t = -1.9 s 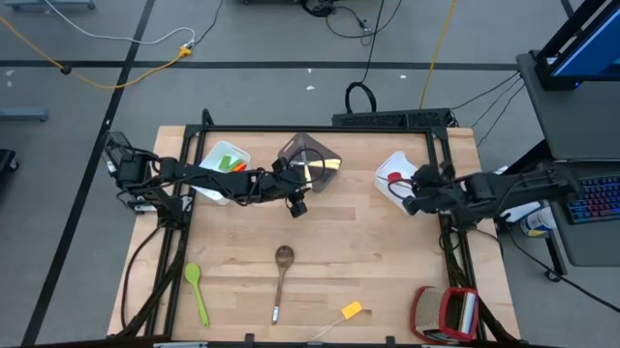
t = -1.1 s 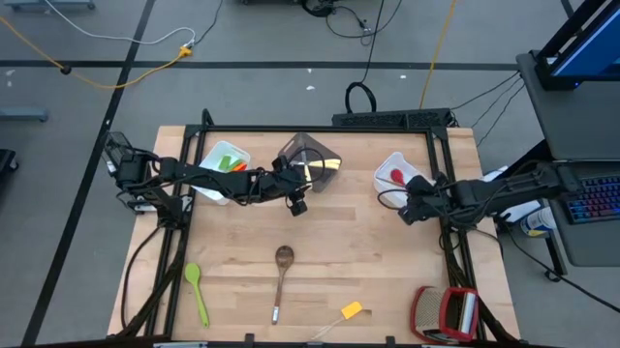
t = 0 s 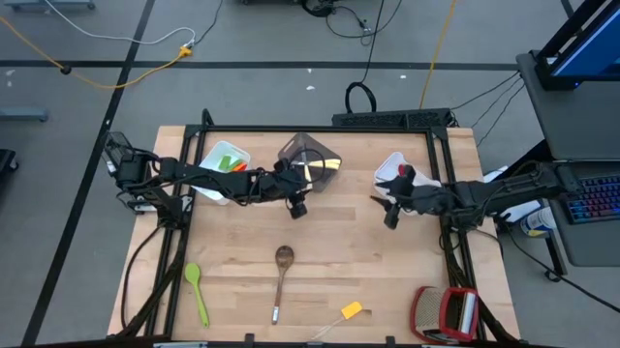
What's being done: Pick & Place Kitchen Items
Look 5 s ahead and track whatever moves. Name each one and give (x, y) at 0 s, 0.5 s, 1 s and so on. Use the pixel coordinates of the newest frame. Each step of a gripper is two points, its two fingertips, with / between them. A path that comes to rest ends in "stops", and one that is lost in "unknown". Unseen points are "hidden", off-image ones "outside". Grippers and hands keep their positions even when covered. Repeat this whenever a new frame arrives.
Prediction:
robot's left gripper: (308, 181)/(311, 189) (309, 183)/(312, 192) (310, 183)/(312, 191) (310, 183)/(313, 191) (310, 183)/(313, 191) (310, 183)/(313, 191) (310, 183)/(313, 191) (314, 180)/(317, 188) (294, 192)/(296, 201) (260, 183)/(264, 192) (255, 202)/(259, 209)
robot's right gripper: (371, 195)/(376, 184) (365, 202)/(369, 191) (362, 204)/(365, 193) (360, 206)/(364, 195) (357, 205)/(360, 194) (356, 205)/(359, 193) (356, 204)/(359, 194) (356, 204)/(359, 194) (356, 204)/(359, 194) (354, 209)/(355, 198) (357, 205)/(359, 194)

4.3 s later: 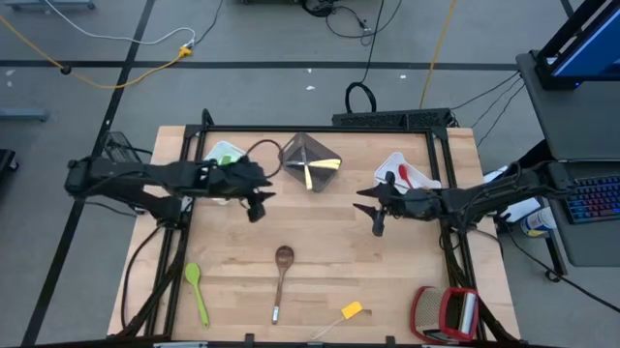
green spoon: (198, 293) (198, 293) (198, 293) (198, 293) (198, 293) (198, 293) (204, 292) (213, 284) (215, 279) (216, 276) (217, 274)
robot's left gripper: (273, 185)/(276, 194) (256, 195)/(259, 204) (245, 216)/(250, 222) (223, 256)/(231, 259) (206, 294)/(216, 295) (196, 303)/(206, 304) (200, 299)/(209, 301) (208, 278)/(212, 279) (212, 273)/(215, 275) (214, 269)/(218, 272) (218, 268)/(219, 270)
robot's right gripper: (353, 203)/(356, 193) (357, 208)/(358, 197) (357, 198)/(360, 187) (357, 190)/(361, 179) (358, 186)/(362, 175) (358, 192)/(361, 180) stops

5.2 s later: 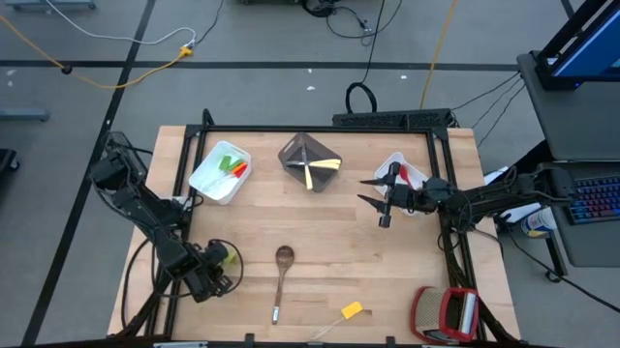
green spoon: (217, 274) (229, 261) (242, 251) (257, 243) (272, 229) (283, 202) (291, 188) (298, 188) (301, 184) (307, 174) (332, 172)
robot's left gripper: (220, 267)/(221, 268) (232, 255)/(232, 256) (248, 247)/(248, 247) (264, 239)/(264, 240) (278, 226)/(278, 226) (294, 198)/(294, 199) (300, 184)/(300, 186) (299, 185)/(299, 187) (299, 182)/(299, 184) (299, 177)/(300, 180) (296, 178)/(297, 181)
robot's right gripper: (357, 193)/(360, 182) (357, 193)/(360, 182) (357, 193)/(360, 182) (357, 194)/(359, 182) (352, 195)/(354, 184) (346, 195)/(348, 184) (313, 195)/(314, 183) (287, 198)/(287, 186) (287, 190)/(287, 188) (309, 185)/(309, 182) (345, 170)/(347, 167)

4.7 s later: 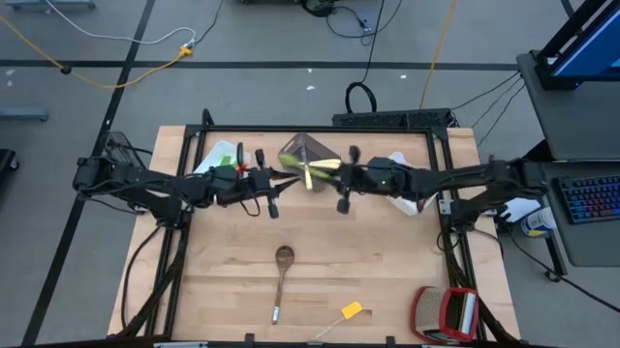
green spoon: (310, 169) (347, 174) (383, 180) (412, 184) (409, 187) stops
robot's left gripper: (299, 175)/(300, 179) (294, 175)/(295, 179) (294, 174)/(295, 178) (294, 175)/(295, 178) (293, 175)/(294, 178) (293, 176)/(294, 179) (293, 177)/(294, 181) (290, 182)/(290, 185) (285, 185)/(286, 188) stops
robot's right gripper: (320, 177)/(320, 175) (372, 173)/(373, 171) (409, 194)/(412, 193) (419, 197)/(422, 196) (412, 202)/(416, 201) (408, 194)/(414, 191) (376, 172)/(382, 167) (372, 173)/(377, 166) (366, 172)/(370, 163) (358, 188)/(360, 177) (348, 216)/(347, 203)

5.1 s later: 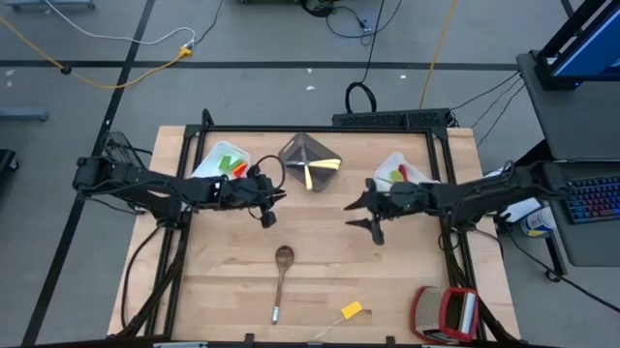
wooden spoon: (281, 282) (281, 282) (281, 282) (281, 282) (281, 282) (282, 284) (271, 264) (275, 256) (279, 247) (293, 227) (308, 204)
robot's left gripper: (285, 191)/(286, 194) (286, 213)/(287, 217) (285, 240)/(287, 249) (286, 257)/(289, 264) (279, 273)/(286, 281) (276, 270)/(284, 278) (272, 251)/(279, 260) (275, 237)/(280, 245) (269, 246)/(274, 253) (286, 234)/(287, 236) (310, 206)/(310, 207)
robot's right gripper: (346, 222)/(345, 210) (340, 244)/(338, 232) (336, 245)/(334, 233) (336, 245)/(333, 233) (338, 245)/(334, 234) (338, 245)/(334, 234) (338, 245)/(334, 234) (339, 245)/(335, 234) (339, 245)/(335, 234) (338, 245)/(334, 233) (330, 227)/(329, 215)

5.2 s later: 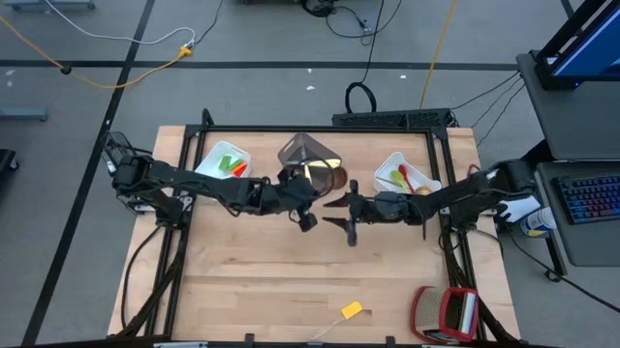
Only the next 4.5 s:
wooden spoon: (315, 195) (325, 180) (325, 177) (322, 176) (338, 178) (368, 183) (397, 187) (405, 188) stops
robot's left gripper: (318, 194)/(319, 196) (328, 176)/(329, 178) (330, 174)/(331, 176) (324, 172)/(326, 174) (317, 175)/(317, 177) (311, 170)/(311, 172) stops
robot's right gripper: (323, 218)/(323, 206) (317, 189)/(321, 181) (316, 180)/(320, 172) (317, 178)/(318, 177) (331, 176)/(332, 175) (366, 182)/(366, 181) (402, 204)/(403, 204) (413, 208)/(414, 207) (412, 200)/(417, 199) (391, 170)/(394, 168)

